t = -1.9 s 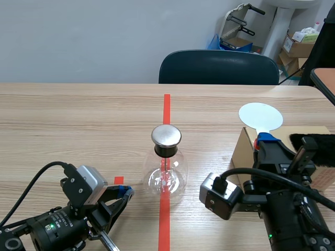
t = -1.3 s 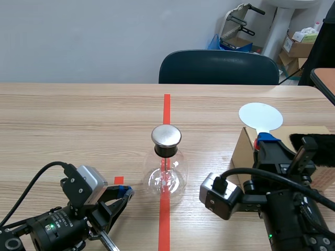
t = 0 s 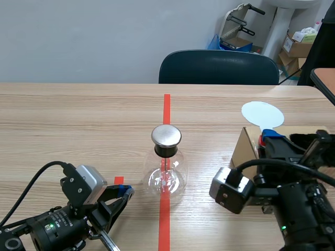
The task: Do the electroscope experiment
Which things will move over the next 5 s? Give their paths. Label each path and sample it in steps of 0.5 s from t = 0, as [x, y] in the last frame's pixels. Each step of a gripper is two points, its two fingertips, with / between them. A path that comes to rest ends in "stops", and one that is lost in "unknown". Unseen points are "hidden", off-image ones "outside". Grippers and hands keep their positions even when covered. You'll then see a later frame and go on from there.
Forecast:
white paddle with red-taped handle: [264, 120] [278, 116] [276, 158] [281, 154] [280, 158] stops
robot's left gripper: [133, 191]/[133, 191] [118, 187]/[121, 191] [103, 190]/[116, 215] [86, 177]/[97, 208] [85, 179]/[94, 214] [86, 179]/[94, 214] [85, 175]/[94, 211] stops
robot's right gripper: [265, 139]/[265, 139] [282, 137]/[282, 137] [282, 177]/[282, 176] [285, 173]/[285, 172] [283, 178]/[283, 178] [285, 178]/[286, 178] [276, 195]/[297, 158] stops

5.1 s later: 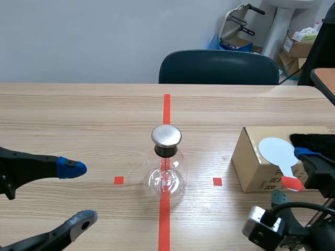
robot's left gripper: [85, 174]/[94, 210] [85, 174]/[94, 210] [85, 174]/[94, 210] [85, 174]/[94, 210] [98, 178]/[109, 213] [115, 196]/[116, 197] [109, 181]/[109, 181] [85, 126]/[96, 131] [54, 108]/[76, 116] [90, 116]/[109, 130] [79, 103]/[98, 116]
robot's right gripper: [276, 195]/[298, 158] [276, 195]/[298, 158] [276, 195]/[298, 158] [275, 195]/[298, 158] [278, 213]/[305, 175] [284, 215]/[334, 158] [248, 205]/[288, 133] [224, 249]/[243, 149] [206, 225]/[229, 134] [205, 212]/[228, 128] [212, 217]/[233, 137]

